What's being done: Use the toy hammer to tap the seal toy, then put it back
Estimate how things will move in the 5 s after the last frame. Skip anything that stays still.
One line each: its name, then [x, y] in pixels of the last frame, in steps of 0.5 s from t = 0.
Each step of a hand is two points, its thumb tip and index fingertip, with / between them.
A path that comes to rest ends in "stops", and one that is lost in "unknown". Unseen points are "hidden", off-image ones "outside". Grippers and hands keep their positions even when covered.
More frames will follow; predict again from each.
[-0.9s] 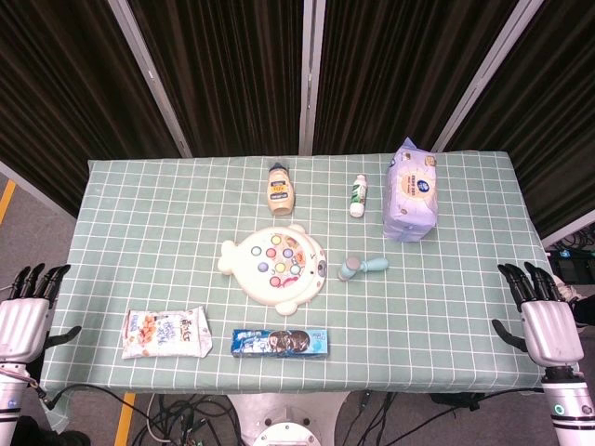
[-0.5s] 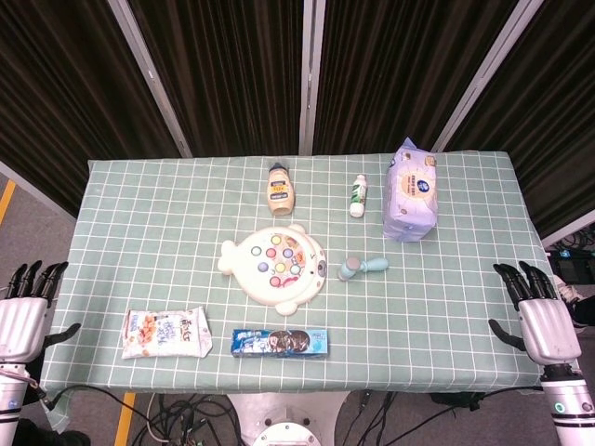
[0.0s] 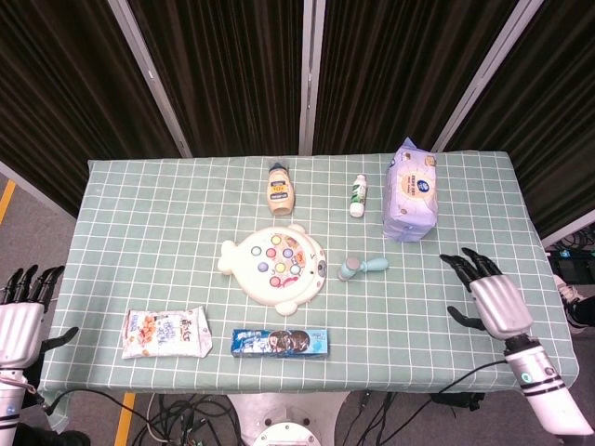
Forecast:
light blue toy hammer: [361, 267] [361, 267] [361, 267] [361, 267] [360, 266] [359, 260] [332, 257] [312, 261] [303, 251] [295, 245] [295, 244]
left robot hand: [77, 329]/[64, 267] [75, 330]/[62, 268] [76, 330]/[63, 268] [75, 331]/[62, 268] [74, 331]/[60, 269] [72, 333]/[59, 271] [72, 333]/[58, 271] [71, 334]/[57, 272] stops
right robot hand: [448, 308]/[441, 256] [379, 282]/[363, 248] [362, 279]/[356, 257] [360, 275]/[358, 259] [358, 272]/[359, 259] [355, 264]/[357, 253] [331, 262]/[328, 250] [310, 265]/[304, 254] [302, 255]/[296, 244] [294, 251]/[288, 240] [293, 249]/[289, 238]

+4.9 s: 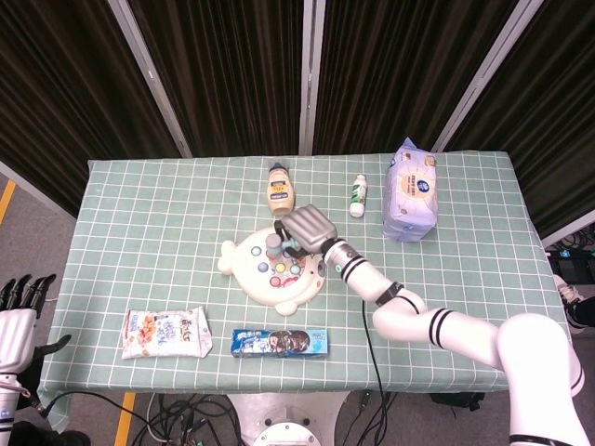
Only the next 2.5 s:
light blue toy hammer: [288, 244] [321, 242] [349, 248] [361, 261] stops
left robot hand: [71, 336]/[55, 275] [69, 333]/[53, 272] [69, 330]/[52, 269] [71, 329]/[55, 268] [74, 328]/[58, 266] [80, 323]/[65, 261]
right robot hand: [286, 249]/[282, 239] [319, 247]/[316, 236] [346, 254]/[346, 243] [359, 268]/[356, 254] [382, 275]/[373, 249] [434, 281]/[429, 241]

